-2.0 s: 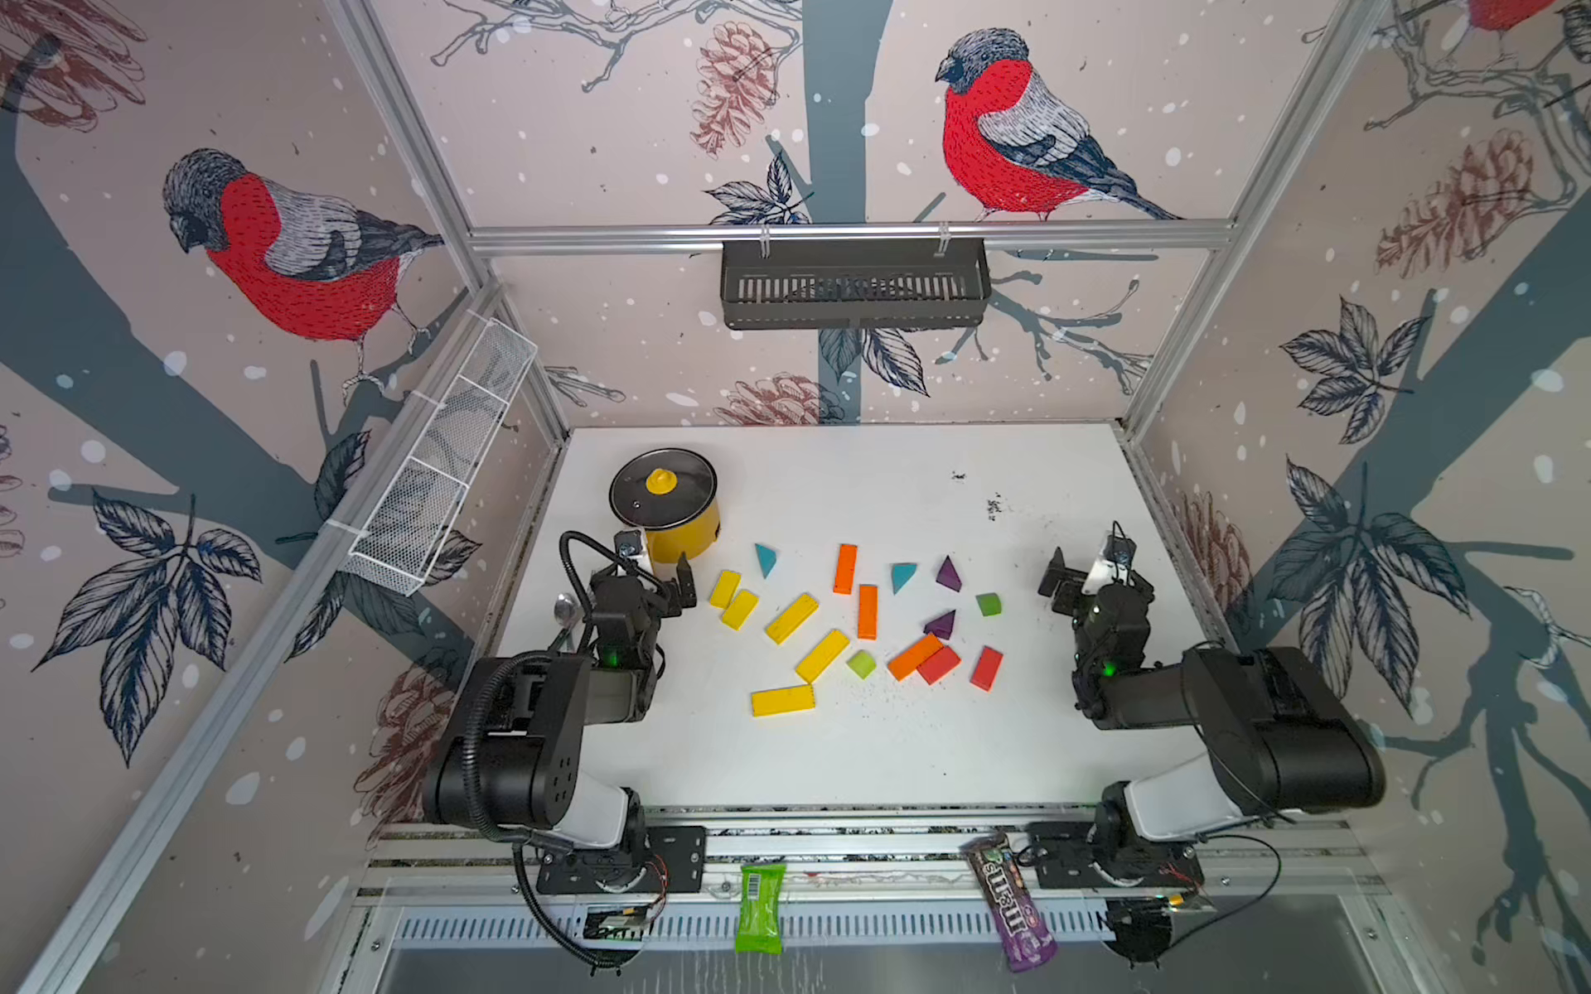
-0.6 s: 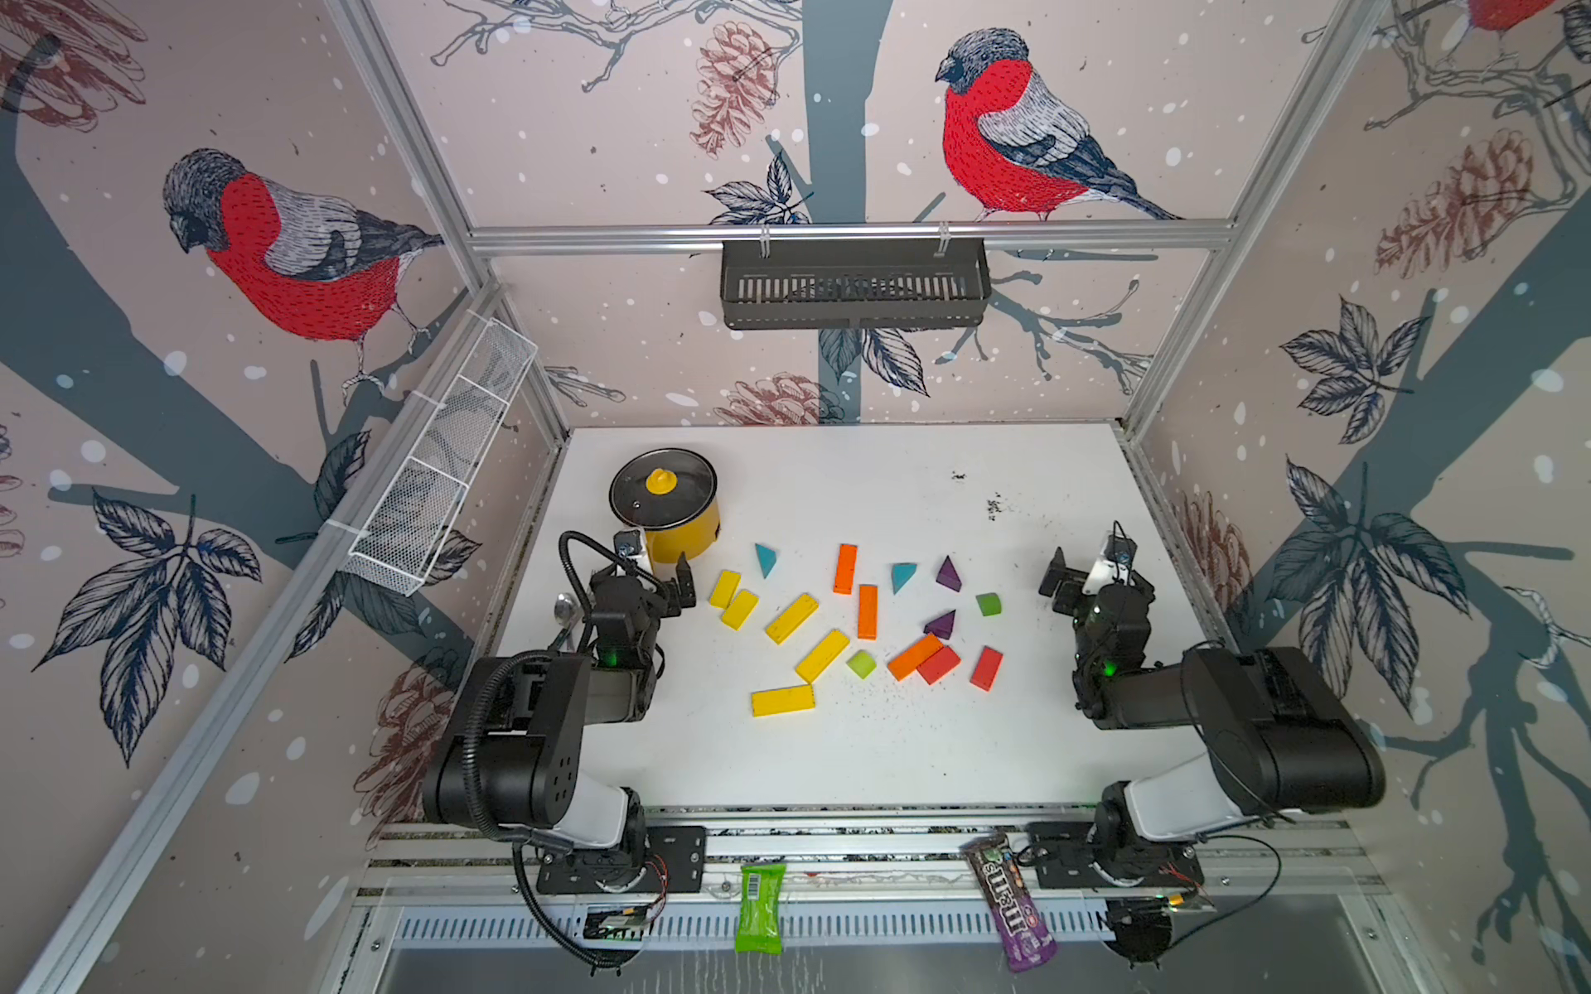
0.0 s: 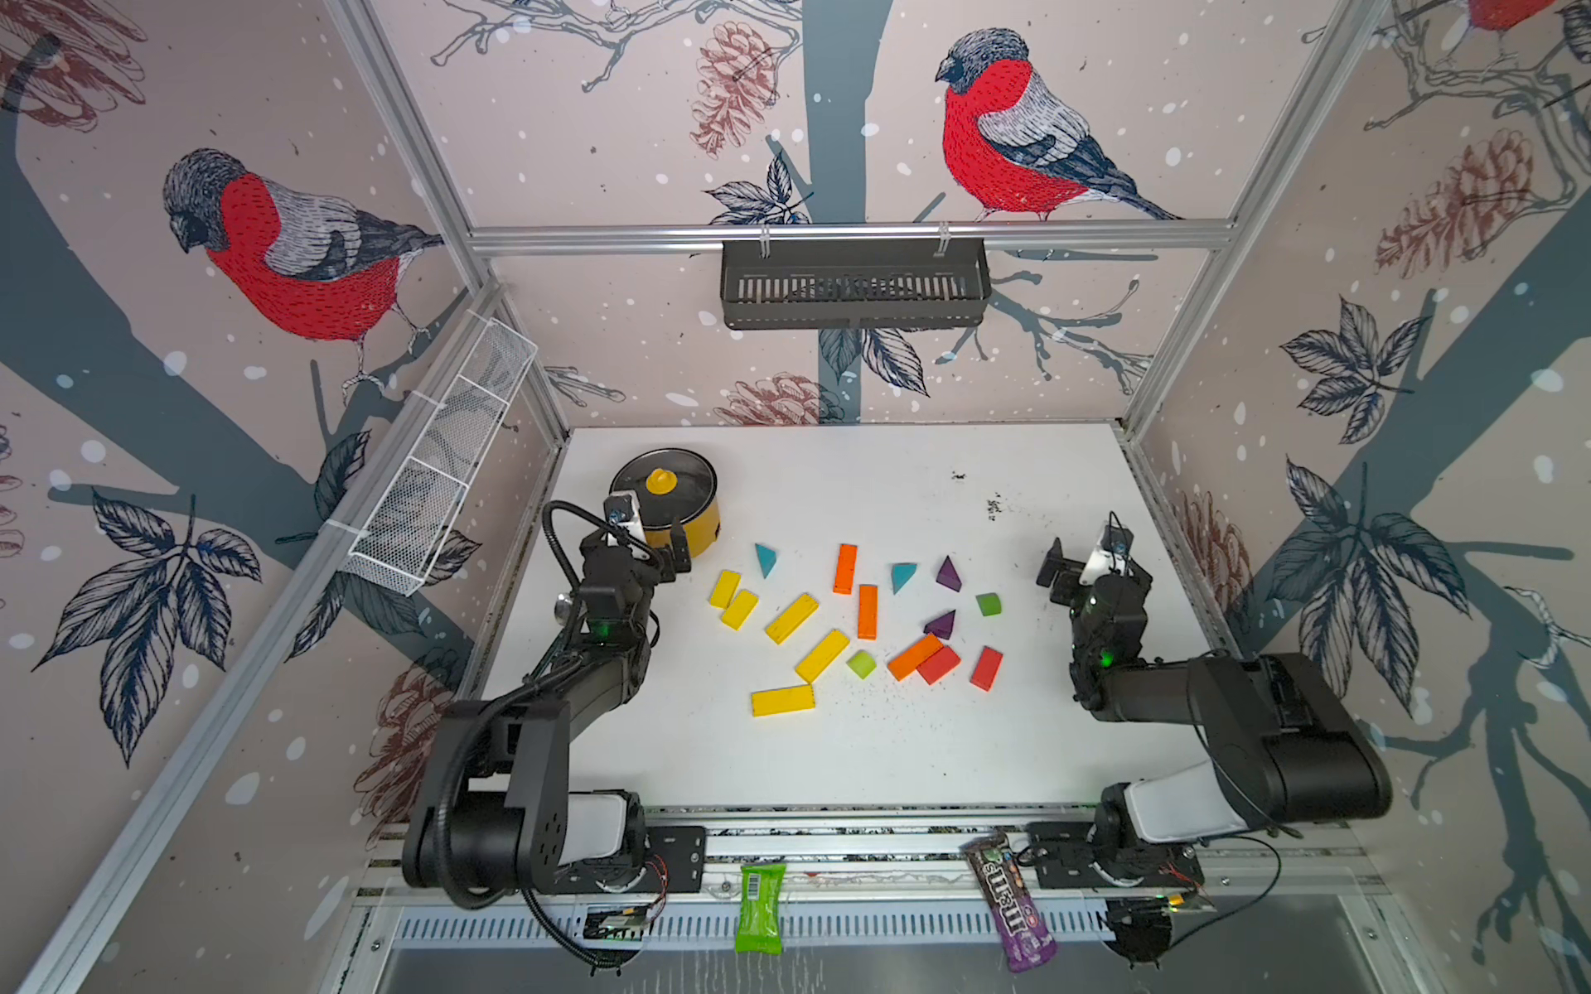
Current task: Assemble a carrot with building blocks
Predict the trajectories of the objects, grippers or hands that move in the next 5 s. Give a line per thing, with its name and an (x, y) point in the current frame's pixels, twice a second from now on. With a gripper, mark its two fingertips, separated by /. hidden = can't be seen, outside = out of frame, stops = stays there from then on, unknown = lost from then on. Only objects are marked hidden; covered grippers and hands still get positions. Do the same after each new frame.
purple triangular block: (947, 574) (947, 574) (947, 574) (947, 574) (947, 574) (947, 574) hidden hidden hidden hidden (922, 537)
robot's left gripper: (613, 525)/(676, 520) (591, 434)/(660, 425) (617, 471)/(652, 438) (695, 442)/(732, 426) (725, 478)/(765, 467) (731, 484)/(769, 473) stops
robot's right gripper: (1057, 542)/(1120, 557) (1040, 455)/(1107, 467) (1068, 460)/(1105, 479) (937, 525)/(980, 523) (927, 570)/(961, 563) (935, 577)/(953, 573) (933, 548)/(948, 543) (903, 576)/(917, 569) (912, 551)/(924, 543) (903, 552)/(925, 534) (921, 551)/(949, 533)

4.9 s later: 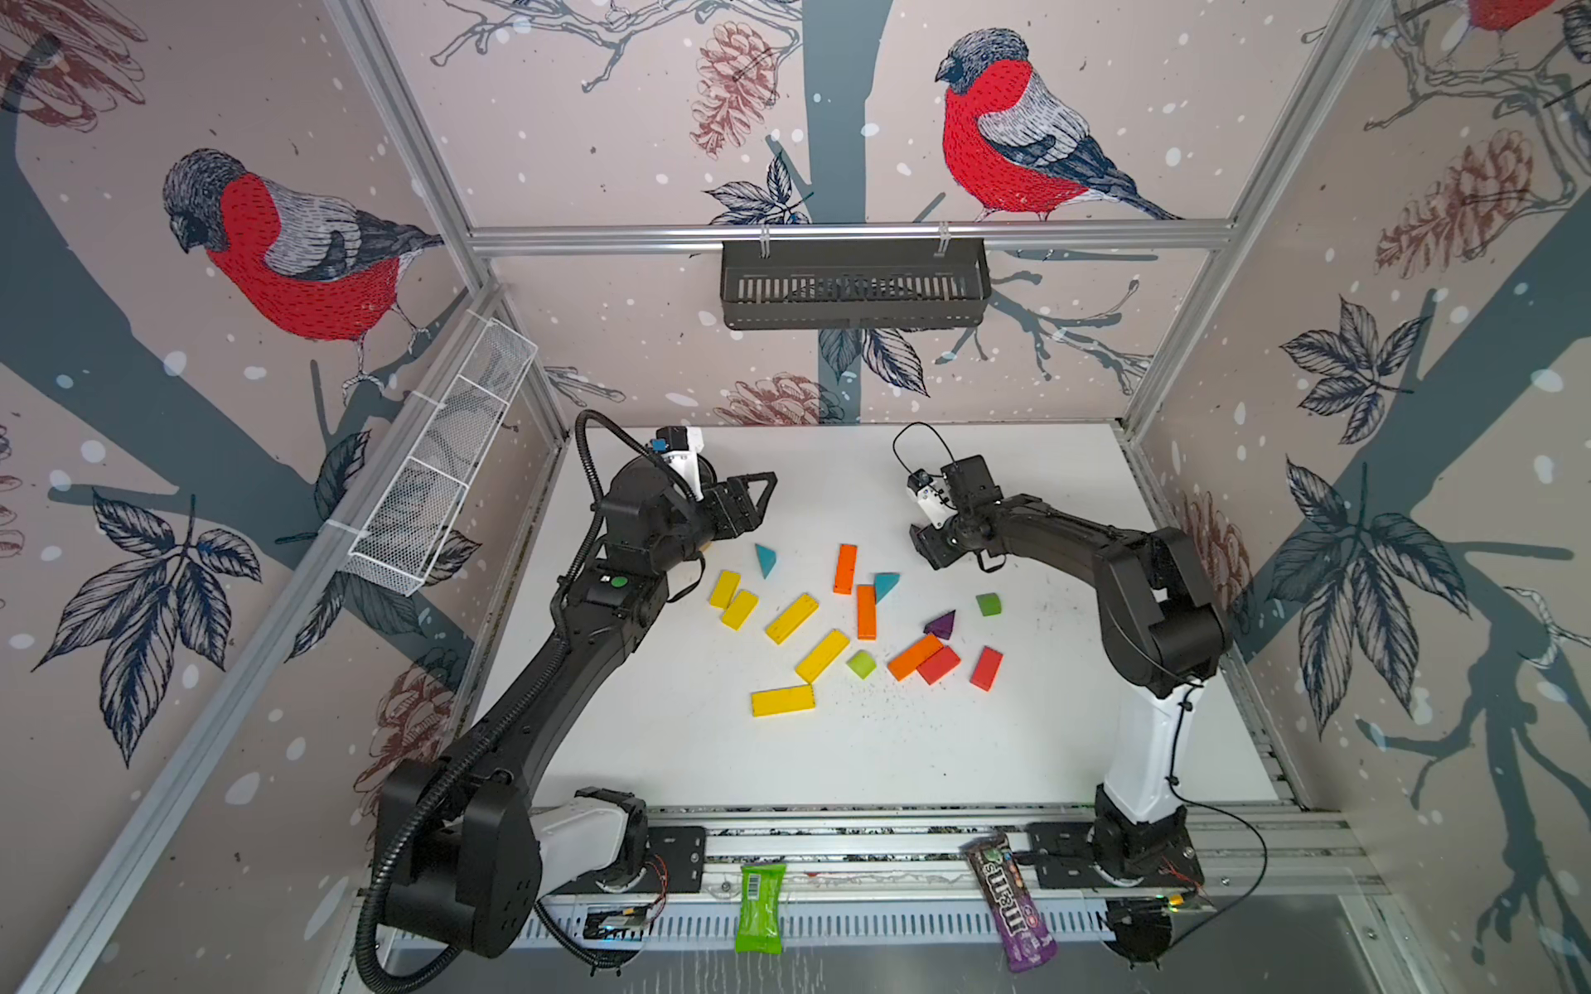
robot's left gripper: (737, 484)/(774, 477) (738, 483)/(775, 477) (738, 484)/(775, 477) (738, 484)/(775, 478) (787, 503)/(824, 502) stops
robot's right gripper: (919, 550)/(946, 532) (941, 519)/(969, 511) (940, 526)/(964, 521) (939, 532)/(964, 527) (971, 565)/(1010, 565) (975, 597)/(1005, 598) (977, 599)/(994, 599) (955, 545)/(971, 544) (944, 539)/(961, 537) (939, 541)/(964, 538) (959, 546)/(983, 544)

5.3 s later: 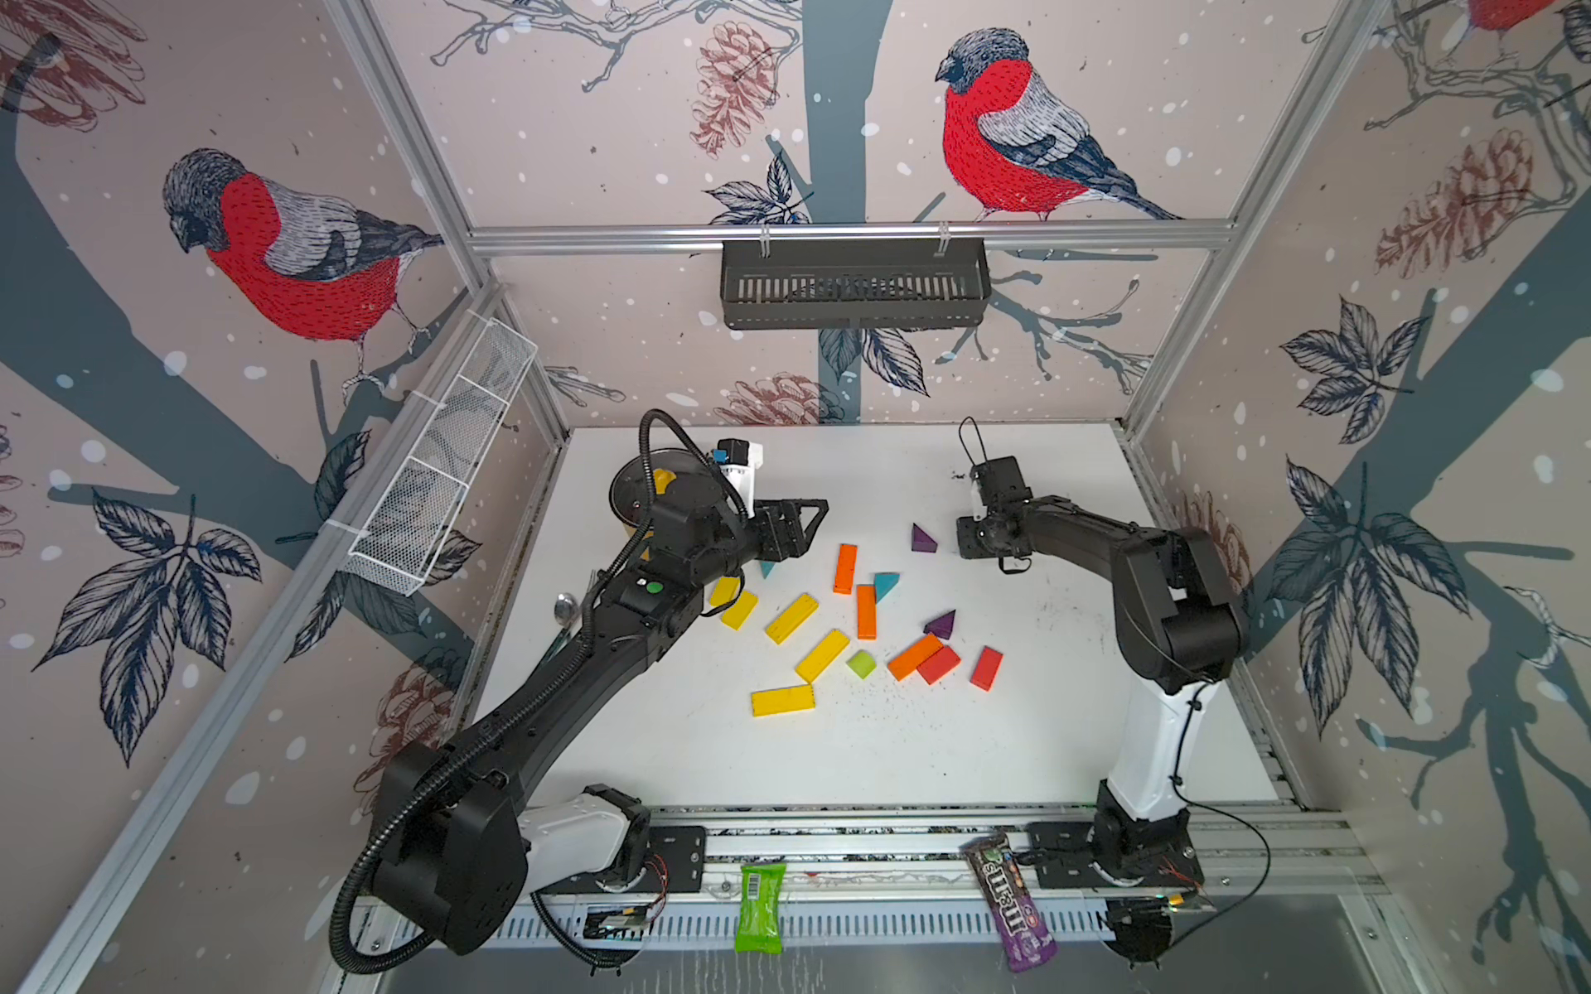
robot's right gripper: (964, 543)/(985, 542) (957, 520)/(984, 522) (933, 529)/(957, 529) (941, 543)/(969, 542) (956, 550)/(983, 550) (961, 538)/(981, 538) (947, 532)/(971, 535) (942, 535)/(960, 537) (941, 539)/(958, 540) (937, 541)/(958, 542) (955, 546)/(970, 547)

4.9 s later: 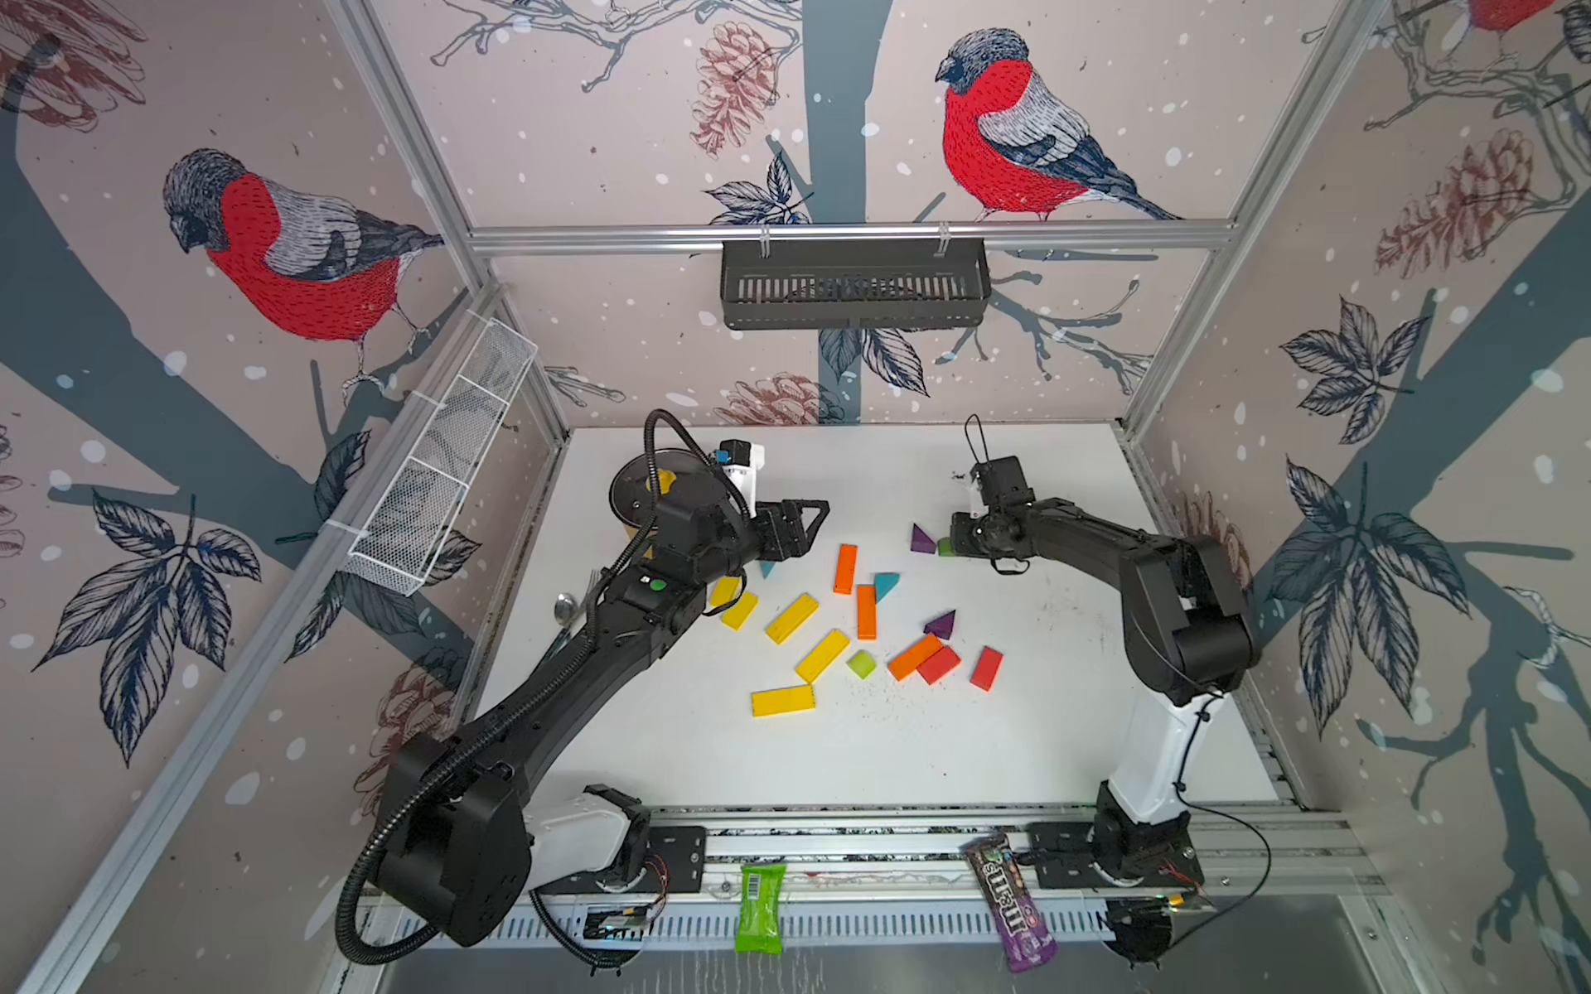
robot's left gripper: (787, 506)/(827, 506) (788, 507)/(828, 507) (788, 507)/(828, 506) (788, 506)/(827, 506) (799, 512)/(838, 513) (801, 512)/(840, 513) (801, 512)/(839, 513) (801, 511)/(839, 513) (842, 545)/(886, 551) (864, 570)/(906, 572) (860, 573)/(904, 574)
robot's right gripper: (951, 541)/(966, 543) (963, 545)/(979, 546) (958, 548)/(974, 549) (954, 541)/(978, 542) (930, 613)/(977, 609) (921, 629)/(960, 624) (924, 631)/(953, 627) (928, 628)/(951, 624) (963, 566)/(987, 567) (970, 548)/(992, 549) (960, 551)/(984, 552)

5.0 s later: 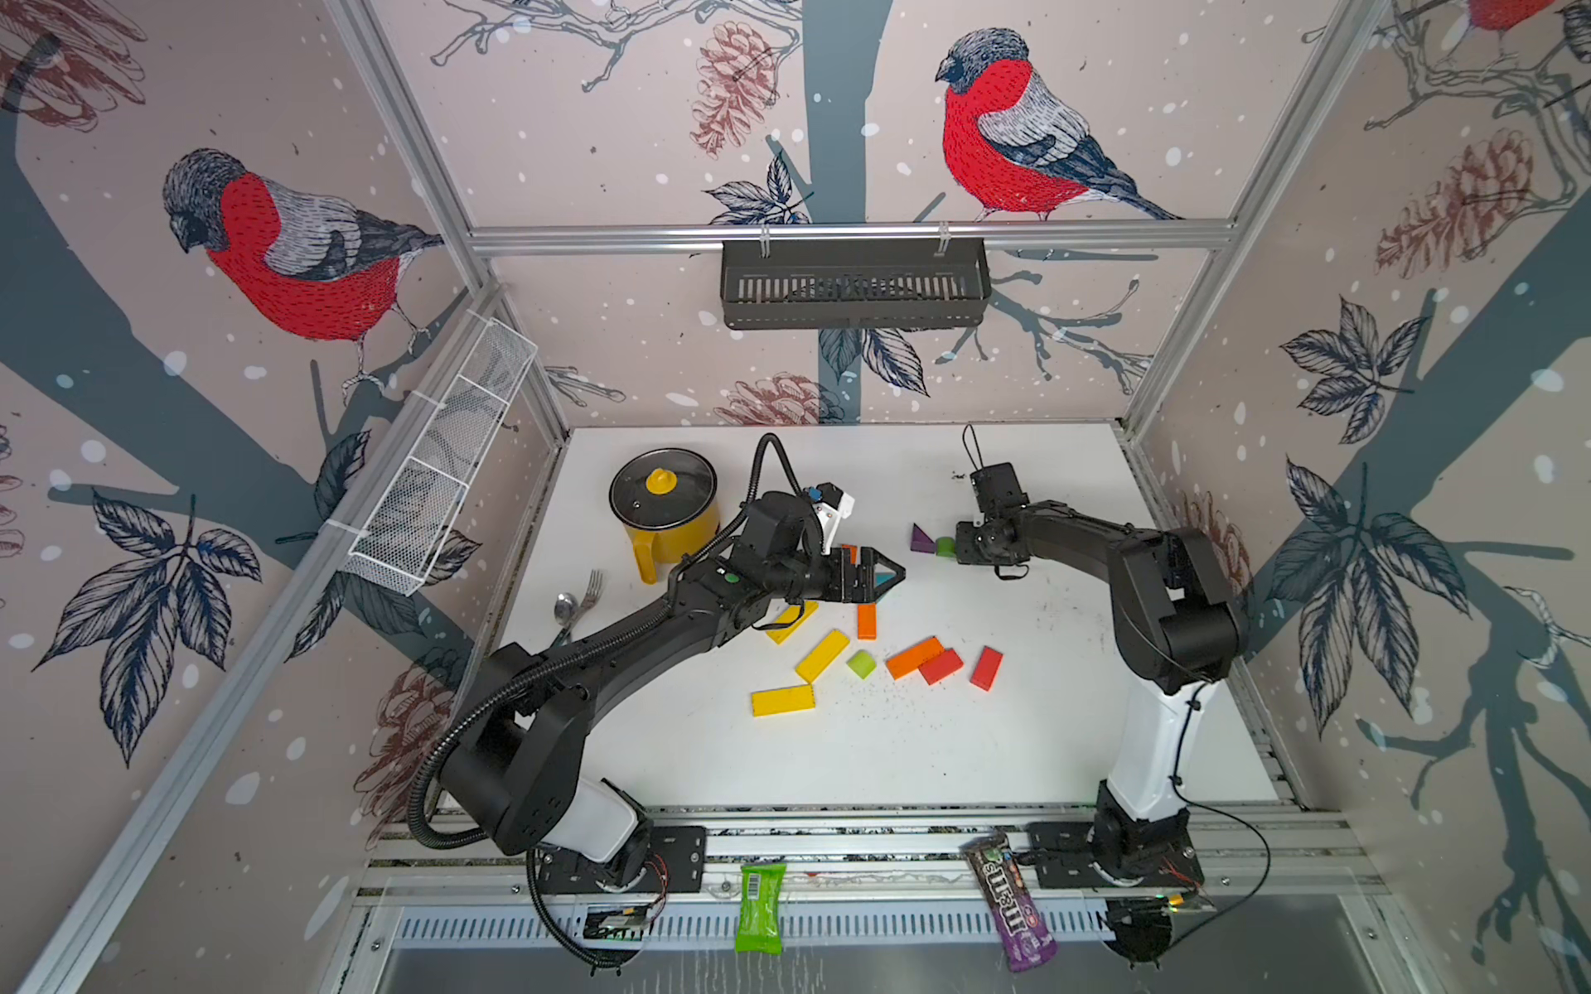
robot's left gripper: (860, 573)/(904, 574) (860, 574)/(903, 575) (861, 567)/(905, 569) (862, 567)/(905, 568) (862, 566)/(906, 568) (855, 561)/(900, 562) (774, 537)/(827, 530) (754, 510)/(804, 495) (759, 513)/(808, 499) (778, 522)/(824, 510) (782, 523)/(827, 513)
robot's right gripper: (960, 551)/(984, 552) (957, 540)/(988, 542) (965, 532)/(987, 534) (962, 541)/(983, 543) (957, 537)/(981, 541) (966, 530)/(992, 533) (948, 564)/(983, 562) (904, 611)/(959, 592) (896, 640)/(950, 616) (888, 663)/(937, 635) (887, 671)/(937, 644)

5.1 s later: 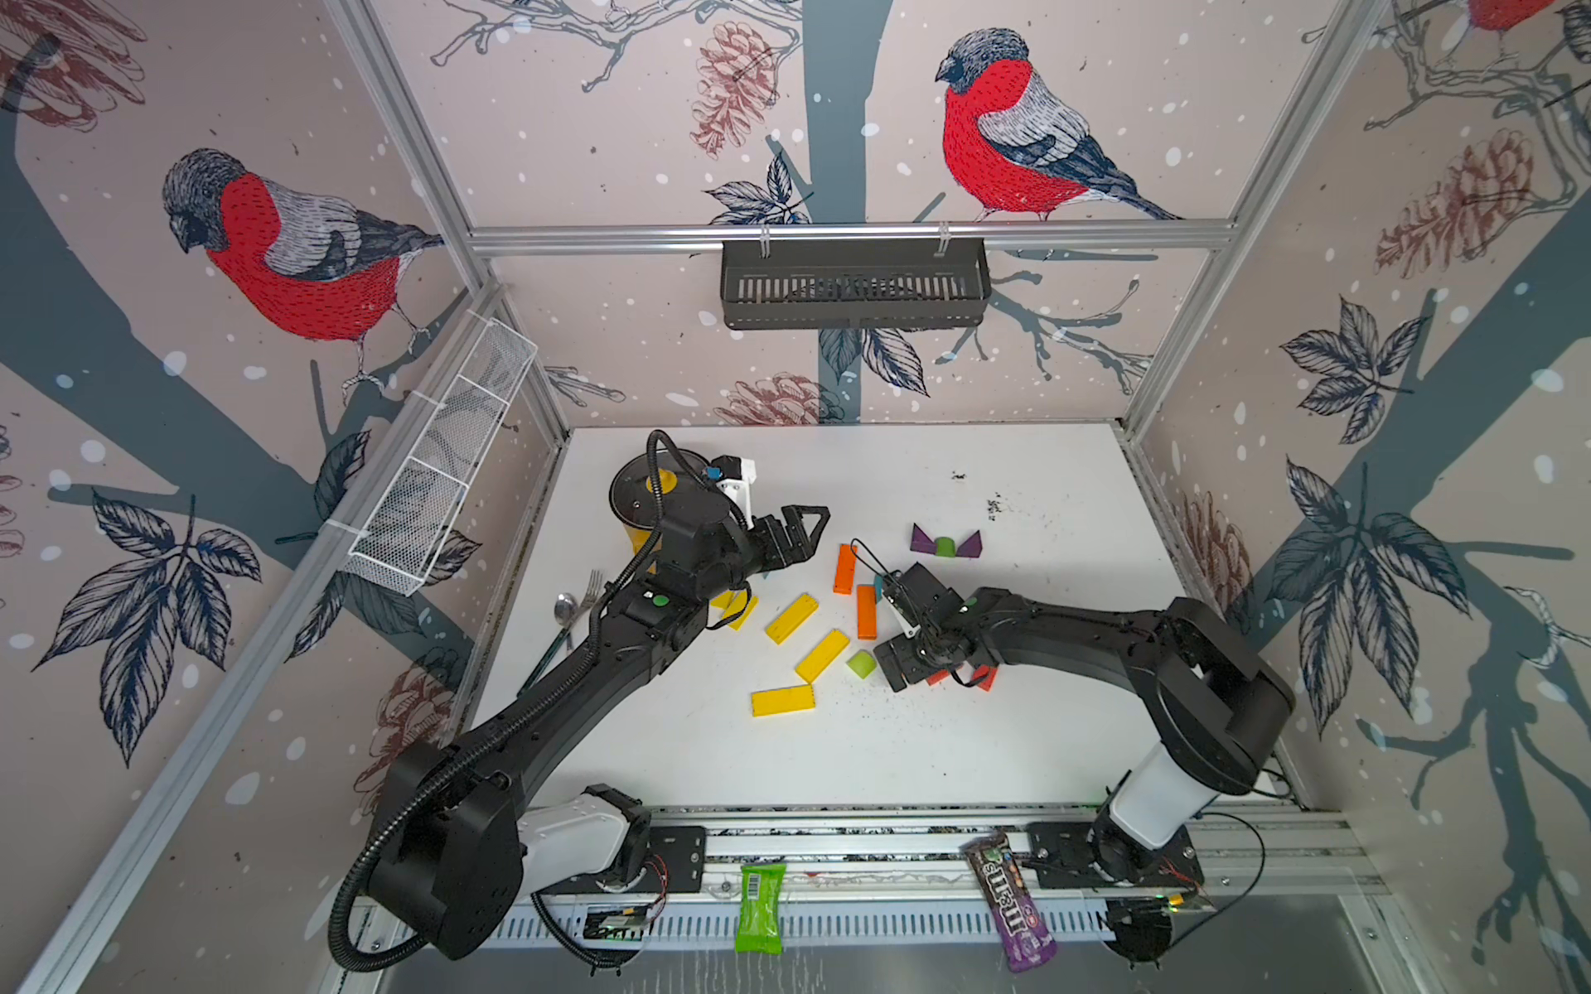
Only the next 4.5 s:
robot's left gripper: (782, 523)/(827, 512) (782, 522)/(827, 512) (783, 521)/(827, 511) (790, 522)/(832, 511) (793, 523)/(834, 512) (827, 537)/(868, 532) stops
robot's right gripper: (886, 669)/(936, 644) (899, 644)/(949, 626) (926, 580)/(978, 577) (921, 574)/(974, 575) (919, 559)/(974, 562) (945, 584)/(985, 585) (949, 585)/(987, 585) (947, 578)/(983, 576) (967, 584)/(1003, 584) (960, 581)/(994, 580)

